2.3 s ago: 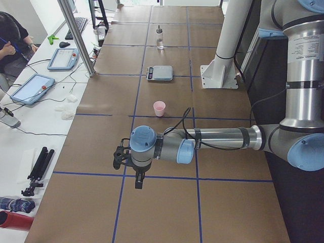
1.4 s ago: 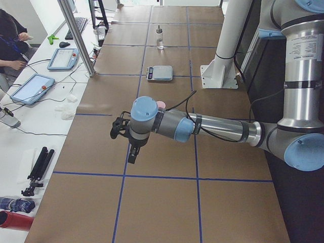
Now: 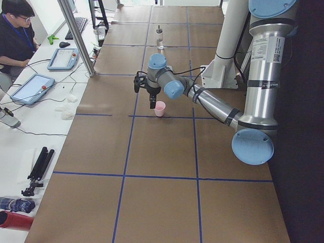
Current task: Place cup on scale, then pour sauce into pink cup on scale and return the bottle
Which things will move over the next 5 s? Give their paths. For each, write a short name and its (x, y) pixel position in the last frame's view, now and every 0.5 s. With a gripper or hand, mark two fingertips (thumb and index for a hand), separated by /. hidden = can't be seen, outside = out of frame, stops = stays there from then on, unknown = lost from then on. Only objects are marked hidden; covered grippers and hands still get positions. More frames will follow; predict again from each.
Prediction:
pink cup: (159, 109) (159, 109) (159, 109) (159, 109) (159, 109) (159, 95) (159, 79) (159, 67) (159, 65) stops
hand on the left: (28, 61)/(30, 62) (37, 53)/(40, 54) (46, 45)/(50, 46) (56, 37)/(60, 38) stops
hand on the right: (37, 47)/(40, 48) (42, 43)/(45, 43) (46, 39)/(50, 39) (51, 35)/(56, 35) outside outside outside outside outside outside outside
robot's left gripper: (152, 108)/(152, 96) (158, 113)/(156, 101) (159, 117)/(158, 106) (160, 118)/(160, 107) (161, 115)/(160, 110) (163, 102)/(163, 102) (160, 78)/(160, 77) (163, 68)/(162, 68) stops
robot's right gripper: (157, 5)/(157, 1) (156, 5)/(156, 1) (156, 5)/(155, 1) (156, 5)/(155, 1) (156, 4)/(155, 1) (155, 3)/outside (155, 5)/(155, 2) (159, 9)/(160, 6) (166, 17)/(167, 13) (169, 21)/(170, 17) (170, 23)/(171, 18)

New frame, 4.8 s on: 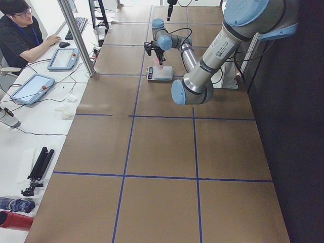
hand on the left: (56, 37)/(61, 38) (54, 36)/(58, 37) (52, 35)/(56, 36) (46, 33)/(50, 33) (40, 32)/(43, 30) (37, 31)/(40, 29) stops
robot's left gripper: (161, 65)/(161, 65) (162, 68)/(162, 67) (163, 69)/(161, 66) (165, 68)/(162, 60) (164, 67)/(162, 58) (162, 77)/(161, 66) (161, 84)/(161, 74) (159, 90)/(160, 80) (156, 98)/(158, 88) (154, 101)/(156, 91) (153, 101)/(156, 91)
robot's right gripper: (170, 22)/(170, 17) (171, 23)/(172, 18) (171, 24)/(172, 19) (171, 27)/(172, 22) (172, 31)/(172, 25) (170, 33)/(170, 27) (166, 38)/(166, 33) (165, 40)/(164, 34) (164, 42)/(163, 36) stops

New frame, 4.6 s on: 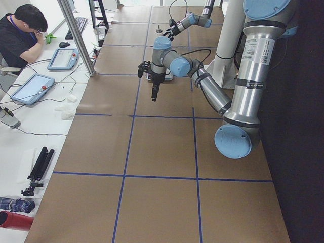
clear glass sauce bottle: (159, 39) (159, 39) (159, 38) (158, 38) (158, 37) (156, 35) (155, 32) (153, 30) (153, 30) (153, 33) (154, 35)
robot's left gripper: (154, 101)/(156, 91) (153, 101)/(156, 91) (153, 101)/(155, 91) (152, 101)/(155, 91) (152, 102)/(155, 91) (152, 102)/(154, 91) (151, 102)/(154, 91) (144, 108)/(149, 98) (125, 135)/(137, 125) (116, 171)/(130, 158) (121, 181)/(134, 166)
robot's right gripper: (164, 43)/(163, 37) (163, 44)/(162, 38) (161, 44)/(160, 38) (160, 44)/(159, 38) (157, 42)/(156, 38) (156, 37)/(155, 33) (154, 35)/(152, 30) (153, 36)/(150, 29) (151, 36)/(148, 29) (153, 40)/(150, 32) (153, 40)/(151, 32)

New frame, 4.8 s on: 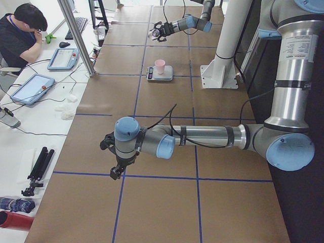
clear glass sauce bottle: (153, 34) (154, 36) (154, 37) (155, 39) (155, 42) stops
robot's left gripper: (119, 177)/(132, 163) (122, 184)/(135, 168) stops
robot's right gripper: (153, 40)/(151, 32) (153, 40)/(151, 32) (152, 42)/(150, 34) (154, 44)/(152, 37) (154, 45)/(152, 39) stops

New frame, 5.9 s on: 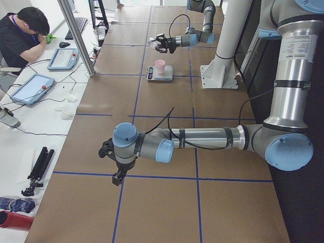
clear glass sauce bottle: (154, 44) (153, 41) (153, 38) (152, 36) (153, 36) (154, 36) (155, 36) (155, 36) (156, 37) stops
robot's left gripper: (120, 182)/(132, 166) (120, 181)/(131, 165) (119, 178)/(131, 163) (119, 176)/(131, 161) (119, 174)/(131, 159) (119, 174)/(131, 159) stops
robot's right gripper: (154, 49)/(152, 42) (154, 50)/(152, 42) (151, 47)/(149, 39) (150, 42)/(150, 35) (153, 41)/(153, 36) (153, 39)/(154, 34) (153, 40)/(155, 35) (153, 40)/(155, 36) (154, 41)/(156, 36) stops

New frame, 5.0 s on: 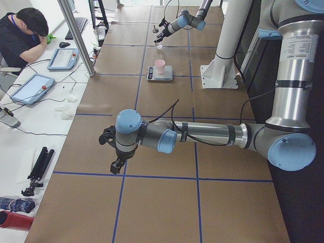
robot's right gripper: (156, 42)/(158, 38) (156, 42)/(158, 38) (156, 42)/(158, 37) (156, 42)/(158, 37) (156, 41)/(159, 36) (160, 41)/(163, 35) (167, 40)/(169, 35) (173, 31)/(176, 25) (173, 25)/(175, 17) (164, 18)/(165, 9) (154, 11)/(154, 4)

